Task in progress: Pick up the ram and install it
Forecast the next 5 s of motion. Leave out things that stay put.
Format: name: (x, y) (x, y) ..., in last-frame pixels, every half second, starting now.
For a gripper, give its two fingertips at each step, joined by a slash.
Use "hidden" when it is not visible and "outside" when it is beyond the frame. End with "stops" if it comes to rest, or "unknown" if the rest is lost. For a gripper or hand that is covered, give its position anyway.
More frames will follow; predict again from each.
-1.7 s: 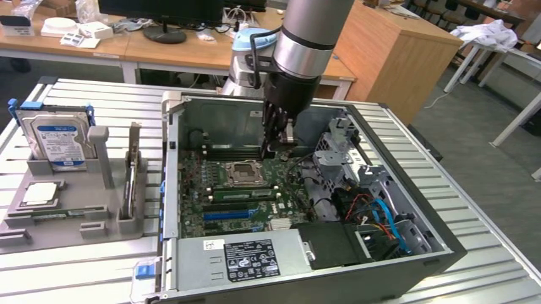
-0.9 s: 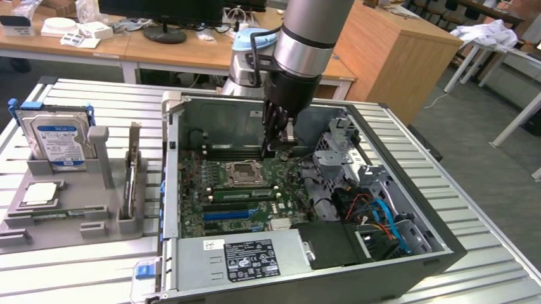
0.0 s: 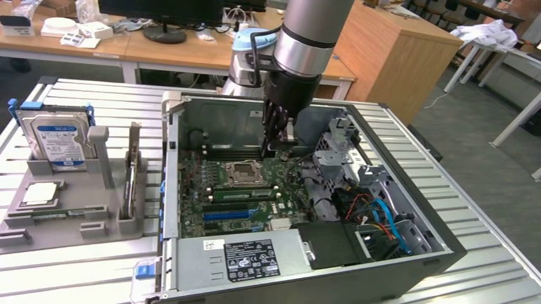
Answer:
gripper: (266, 152)/(267, 156) (266, 152)/(267, 156) (266, 154)/(267, 155) (267, 154)/(267, 154) (267, 154)/(267, 154) (270, 154)/(271, 155) (275, 155)/(275, 155) (279, 155)/(279, 155) stops

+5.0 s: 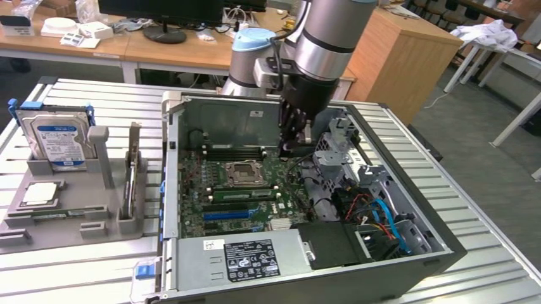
gripper: (282, 155)/(282, 155) (282, 155)/(282, 155) (282, 156)/(282, 156) (281, 158)/(282, 158) (281, 160)/(281, 160) (280, 161)/(280, 162) (280, 163)/(280, 163) (279, 165)/(279, 165) stops

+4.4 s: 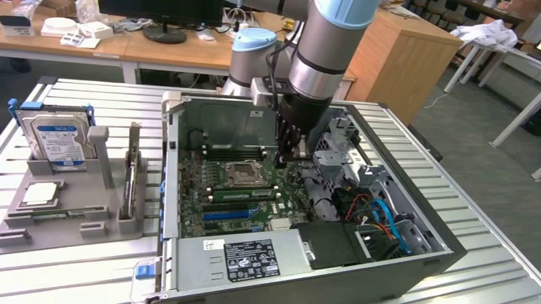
gripper: (278, 167)/(279, 167) (278, 168)/(278, 168) (278, 169)/(278, 170) (277, 170)/(277, 171) (277, 172)/(277, 172) (276, 173)/(276, 173) (276, 175)/(276, 175) (275, 176)/(275, 176) stops

